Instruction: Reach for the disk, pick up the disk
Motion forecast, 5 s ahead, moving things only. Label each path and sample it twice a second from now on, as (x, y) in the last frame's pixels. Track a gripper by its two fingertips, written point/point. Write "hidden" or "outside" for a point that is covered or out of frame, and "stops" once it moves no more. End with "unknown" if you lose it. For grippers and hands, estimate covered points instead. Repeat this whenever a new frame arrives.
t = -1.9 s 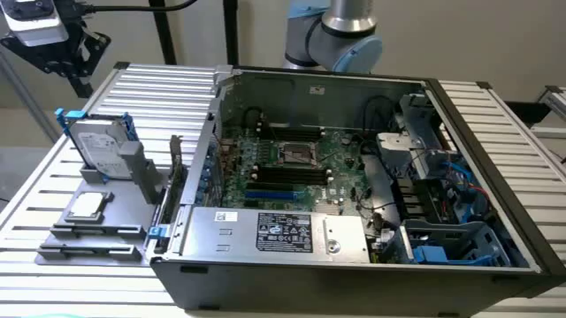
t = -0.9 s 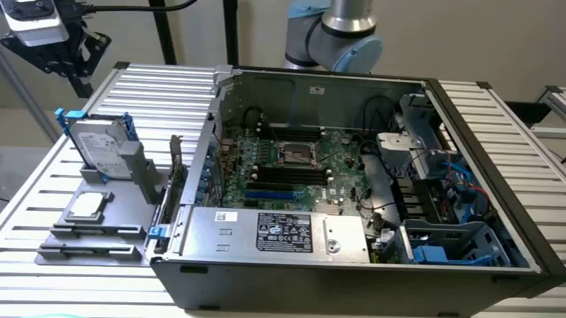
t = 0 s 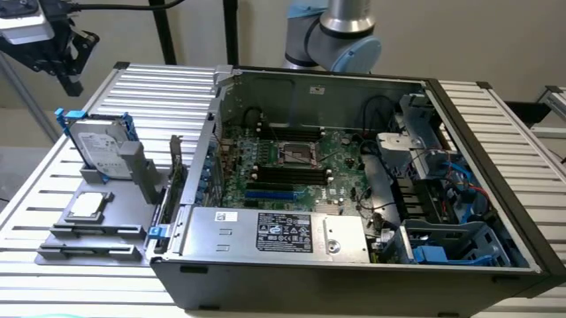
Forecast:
black two-finger gripper: (73, 95)/(78, 95) (70, 95)/(75, 94) (67, 95)/(73, 94) (65, 94)/(70, 93) stops

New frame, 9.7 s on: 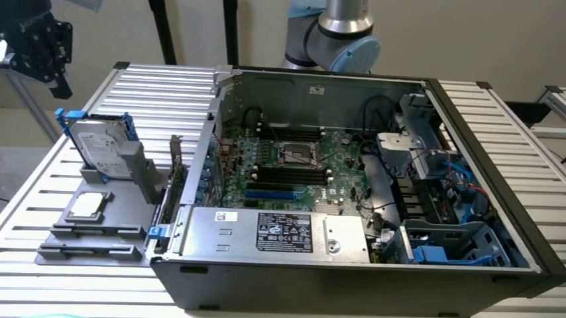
black two-finger gripper: (62, 98)/(67, 95) (61, 101)/(70, 93) (61, 103)/(72, 92) (60, 106)/(75, 91) (62, 110)/(77, 94) (64, 113)/(79, 98) (65, 117)/(80, 101) (68, 121)/(82, 104) (70, 124)/(84, 108) (72, 128)/(85, 112) (74, 132)/(87, 115)

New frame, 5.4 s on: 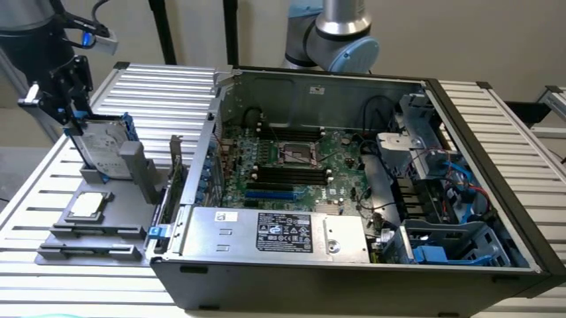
black two-finger gripper: (76, 134)/(88, 117) (76, 135)/(89, 118) (77, 136)/(89, 119) (77, 137)/(89, 120) (77, 138)/(89, 121) (78, 137)/(87, 125) (79, 137)/(86, 128) stops

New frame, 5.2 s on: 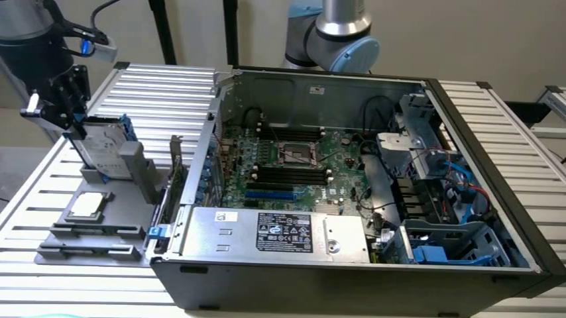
hard disk in blue caddy: (103, 148) (103, 148) (103, 148) (103, 148) (103, 148) (102, 142) (99, 131) (97, 120) (96, 109) (101, 97) (106, 85)
black two-finger gripper: (78, 140)/(83, 133) (78, 139)/(83, 132) (77, 139)/(83, 132) (77, 139)/(83, 132) (77, 139)/(83, 132) (74, 133)/(80, 125) (69, 120)/(75, 113) (64, 108)/(71, 101) (59, 96)/(66, 89) (64, 83)/(71, 77) (69, 70)/(76, 64)

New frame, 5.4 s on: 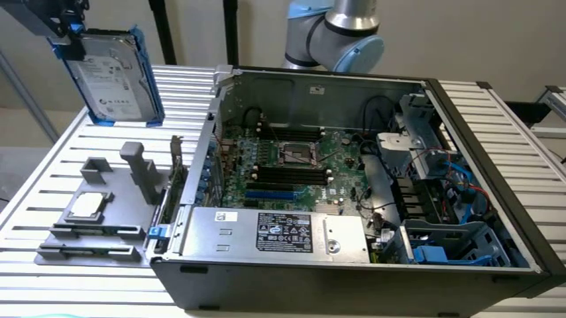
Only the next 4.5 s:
hard disk in blue caddy: (110, 76) (119, 64) (131, 54) (146, 49) (164, 48) (180, 50) (197, 53) (215, 56) (234, 59) (252, 62)
black two-finger gripper: (73, 60)/(80, 54) (84, 46)/(89, 41) (97, 34)/(101, 29) (113, 29)/(117, 24) (132, 28)/(135, 24) (150, 31)/(153, 26) (169, 34)/(171, 30) (187, 37)/(189, 33) (206, 40)/(207, 36) (225, 44)/(226, 39)

